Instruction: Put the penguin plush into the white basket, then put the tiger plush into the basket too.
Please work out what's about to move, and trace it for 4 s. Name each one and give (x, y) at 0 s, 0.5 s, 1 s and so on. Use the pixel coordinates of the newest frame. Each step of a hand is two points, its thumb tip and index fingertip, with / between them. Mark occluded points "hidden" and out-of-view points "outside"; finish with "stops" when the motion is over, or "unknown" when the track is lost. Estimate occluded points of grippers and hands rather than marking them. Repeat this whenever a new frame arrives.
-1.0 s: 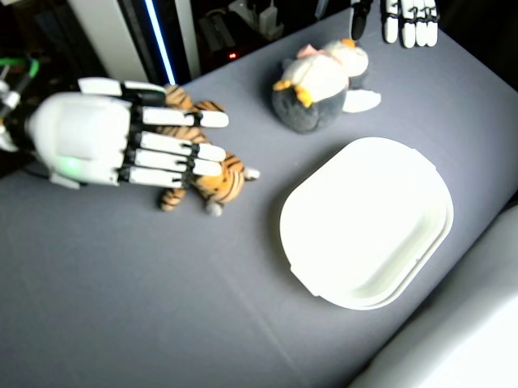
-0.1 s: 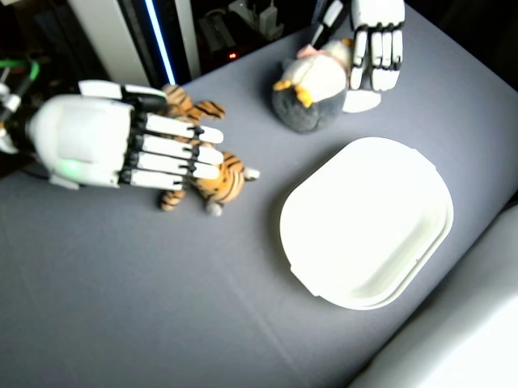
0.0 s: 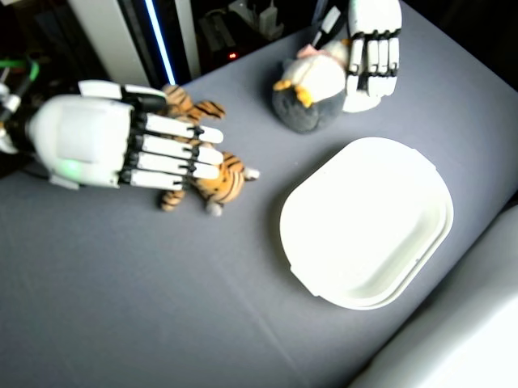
gray and white penguin plush: (321, 86) (333, 78) (399, 68) (405, 126) (417, 162) (413, 160) stops
orange striped tiger plush: (197, 150) (197, 150) (197, 150) (197, 150) (197, 150) (197, 150) (211, 160) (224, 169) (237, 178)
left robot hand: (166, 102)/(223, 137) (167, 106)/(220, 138) (168, 109)/(221, 140) (166, 113)/(218, 144) (163, 117)/(216, 133) (155, 105)/(210, 96) (171, 117)/(224, 106) (187, 129)/(237, 117) (202, 141)/(250, 127)
right robot hand: (313, 52)/(350, 94) (342, 53)/(362, 82) (417, 28)/(448, 58) (402, 74)/(449, 106) (379, 78)/(442, 88) (359, 42)/(415, 18) (355, 41)/(411, 22) (350, 39)/(406, 26) (346, 38)/(401, 30)

